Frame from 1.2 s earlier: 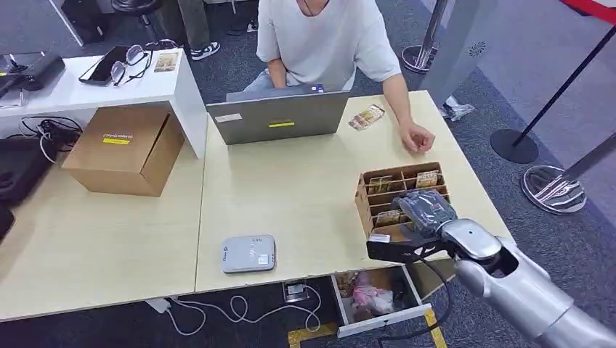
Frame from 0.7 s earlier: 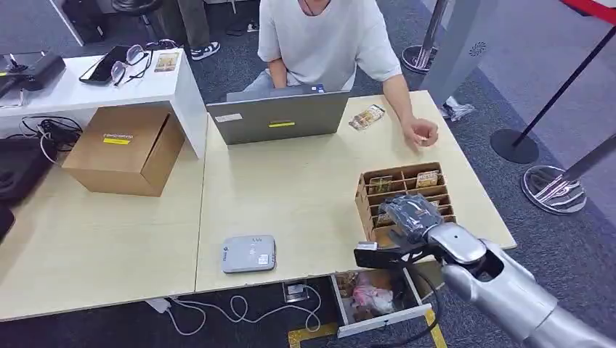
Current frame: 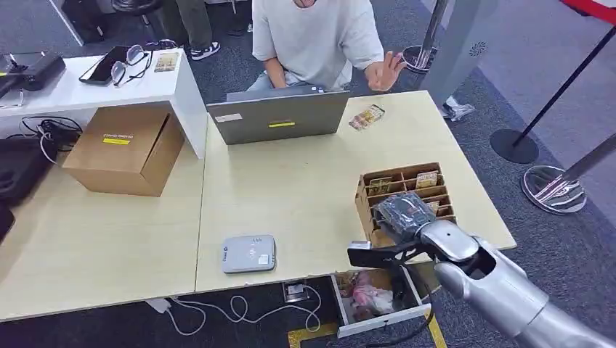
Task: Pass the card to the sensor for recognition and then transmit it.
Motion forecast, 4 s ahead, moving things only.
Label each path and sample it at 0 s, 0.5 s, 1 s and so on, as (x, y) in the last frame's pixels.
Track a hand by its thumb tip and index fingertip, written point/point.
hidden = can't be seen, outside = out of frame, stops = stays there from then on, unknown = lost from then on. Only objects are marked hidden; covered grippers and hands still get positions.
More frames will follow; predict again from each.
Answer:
five-fingered robot hand: (383, 225)/(375, 212) (389, 203)/(384, 192) (396, 181)/(392, 171) (402, 160)/(400, 151) (381, 132)/(379, 124) (345, 92)/(341, 83) (335, 73)/(332, 60) (321, 88)/(312, 55) (313, 95)/(308, 28)
human hand on the right: (379, 75)/(390, 53) (377, 68)/(374, 62) (375, 60)/(359, 70) (373, 53)/(344, 79) (380, 69)/(340, 85) (350, 80)/(320, 83) (341, 60)/(320, 61) (335, 60)/(316, 65) (366, 53)/(362, 62)

